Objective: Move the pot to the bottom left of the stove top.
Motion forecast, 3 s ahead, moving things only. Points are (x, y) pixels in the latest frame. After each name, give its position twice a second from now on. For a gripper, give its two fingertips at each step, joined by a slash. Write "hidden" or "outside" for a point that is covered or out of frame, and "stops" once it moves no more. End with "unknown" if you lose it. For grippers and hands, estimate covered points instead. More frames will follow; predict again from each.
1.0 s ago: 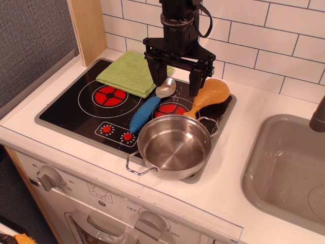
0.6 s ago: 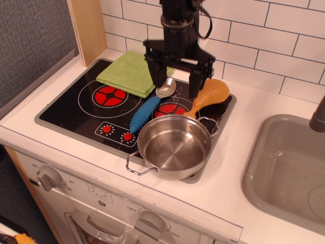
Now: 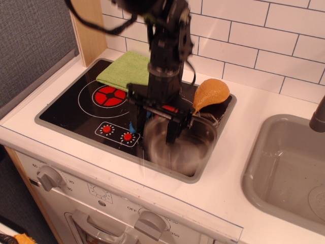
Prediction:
steel pot with two handles: (180, 144) (180, 148) (158, 121) (136, 95) (95, 93) (84, 103) (80, 107)
black robot gripper: (139, 133)/(170, 143) (138, 140)/(166, 149) (120, 117)/(138, 122) (101, 94)/(110, 96) (60, 94)/(68, 95) (49, 106)/(57, 106) (43, 112)/(60, 114)

